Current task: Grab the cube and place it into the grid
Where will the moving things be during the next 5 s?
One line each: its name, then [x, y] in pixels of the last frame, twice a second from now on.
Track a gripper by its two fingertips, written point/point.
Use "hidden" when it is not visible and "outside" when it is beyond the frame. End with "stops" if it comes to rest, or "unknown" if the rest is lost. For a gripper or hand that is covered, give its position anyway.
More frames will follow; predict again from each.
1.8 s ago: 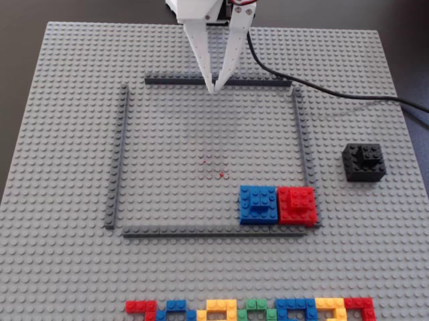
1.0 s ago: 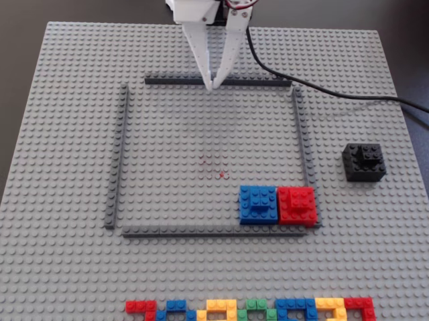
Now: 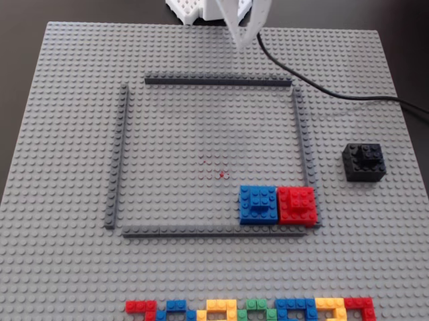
black brick cube: [364, 162] [364, 162] [364, 162] [364, 162] [364, 162] [364, 162] [364, 162] [363, 162] [361, 153] [353, 111] [326, 92]
white robot gripper: [239, 48]/[243, 47] [294, 43]/[299, 41] [360, 84]/[368, 79] [368, 132]/[381, 131] [364, 142]/[393, 140] [360, 151]/[404, 150] [357, 156]/[400, 155] [357, 156]/[381, 156] [354, 148]/[378, 146] [344, 103]/[369, 98] [315, 82]/[341, 75]

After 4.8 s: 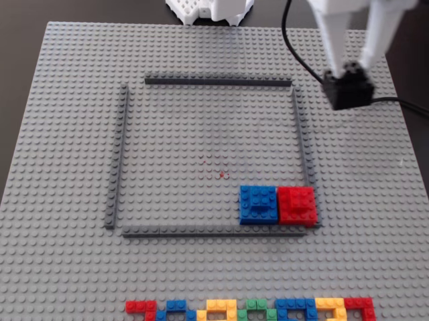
black brick cube: [349, 86] [293, 100] [237, 114] [210, 150] [209, 186] [216, 196] [221, 198] [224, 203] stops
white robot gripper: [337, 76]/[364, 69] [281, 90]/[308, 85] [224, 104]/[251, 102] [196, 140]/[224, 139] [195, 177]/[222, 176] [204, 188]/[230, 186] [209, 192]/[235, 191] [212, 197]/[237, 196] [213, 201]/[238, 200] [209, 202]/[239, 202] [203, 202]/[239, 204]

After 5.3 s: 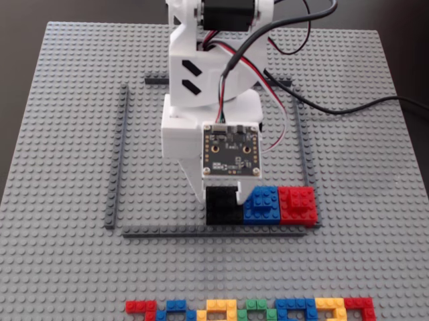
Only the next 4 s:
white robot gripper: [202, 202]/[239, 204] [208, 198]/[252, 200] [220, 110]/[283, 116] [219, 93]/[261, 95] [217, 75]/[240, 75] [217, 64]/[223, 61] [219, 78]/[225, 75] [221, 91]/[226, 89] [220, 92]/[225, 91]

